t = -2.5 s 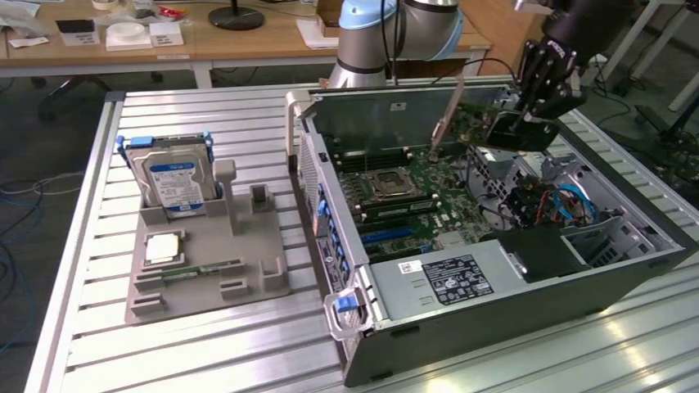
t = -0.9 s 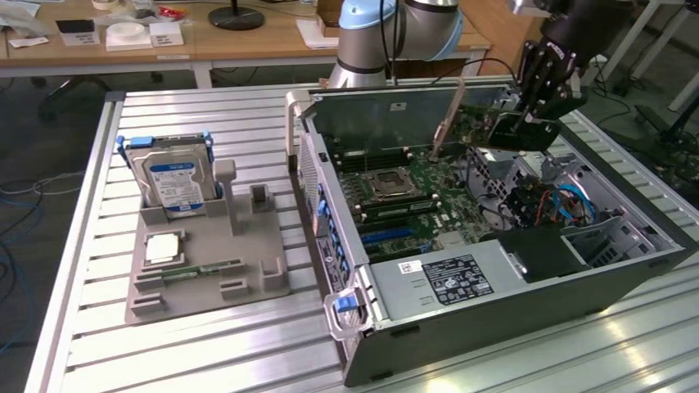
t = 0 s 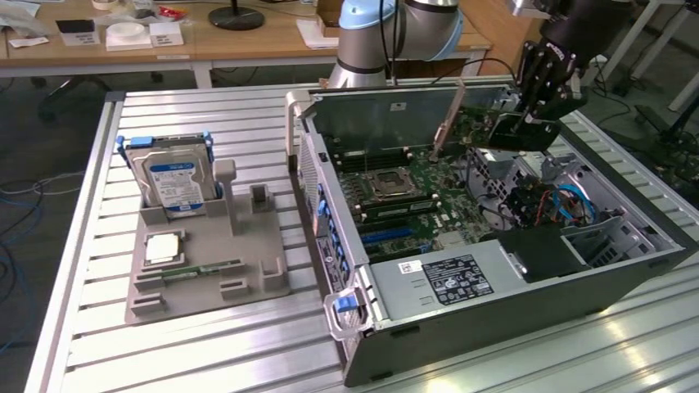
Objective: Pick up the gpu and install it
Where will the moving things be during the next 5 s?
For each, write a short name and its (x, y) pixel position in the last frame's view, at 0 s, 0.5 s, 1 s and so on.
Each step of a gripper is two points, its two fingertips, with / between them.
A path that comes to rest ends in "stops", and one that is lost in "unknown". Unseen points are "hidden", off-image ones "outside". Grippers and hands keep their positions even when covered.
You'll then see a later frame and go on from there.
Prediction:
gripper: (516, 123)/(519, 131) (516, 123)/(519, 131) (514, 124)/(518, 132) (515, 125)/(519, 133) (513, 126)/(518, 134) (511, 128)/(516, 136) (508, 128)/(514, 136) stops

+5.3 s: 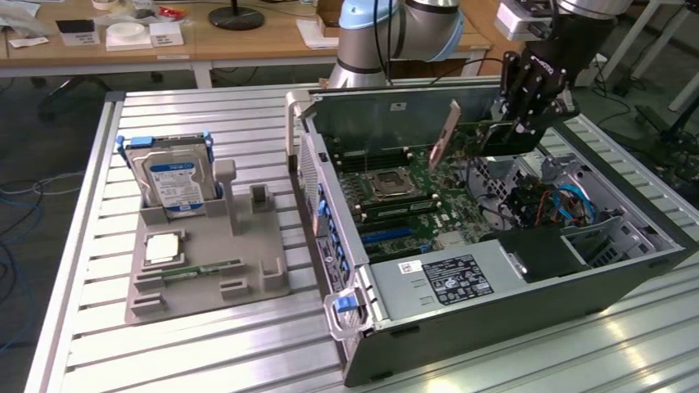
graphics card: (489, 138) (486, 139) (482, 140) (479, 142) (476, 143) (474, 145) (471, 147) (468, 149) stops
gripper: (504, 131)/(509, 139) (500, 132)/(506, 140) (499, 132)/(505, 140) (493, 133)/(499, 142) (492, 136)/(497, 144) (491, 136)/(496, 144) (486, 139)/(491, 147) (482, 142)/(488, 150) stops

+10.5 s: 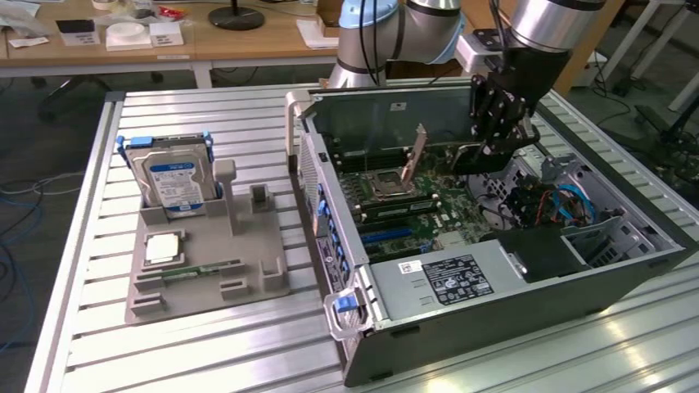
graphics card: (459, 159) (457, 160) (456, 161) (455, 162) (454, 164) (452, 165) (450, 167) (448, 168) (446, 170) stops
gripper: (473, 151)/(478, 159) (472, 152)/(477, 161) (472, 153)/(476, 161) (471, 154)/(475, 162) (470, 155)/(475, 163) (469, 157)/(474, 165) (465, 157)/(470, 166) (463, 161)/(468, 169) (461, 161)/(466, 169) (458, 163)/(463, 172) (457, 164)/(461, 172)

